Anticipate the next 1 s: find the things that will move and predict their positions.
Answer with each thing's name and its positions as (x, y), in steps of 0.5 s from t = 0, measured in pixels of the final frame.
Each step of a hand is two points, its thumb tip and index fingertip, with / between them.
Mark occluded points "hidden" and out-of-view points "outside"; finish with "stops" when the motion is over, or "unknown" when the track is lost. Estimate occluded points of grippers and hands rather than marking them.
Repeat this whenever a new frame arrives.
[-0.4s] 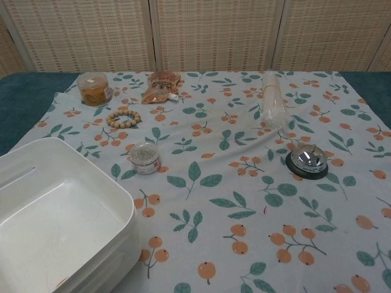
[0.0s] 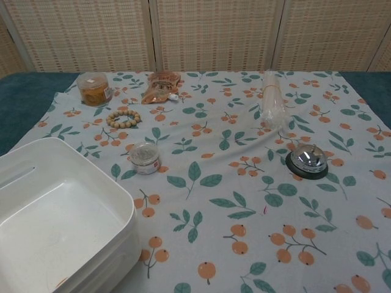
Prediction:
five-fingered robot hand: outside (390, 168)/(337, 117) (342, 174)/(298, 133)

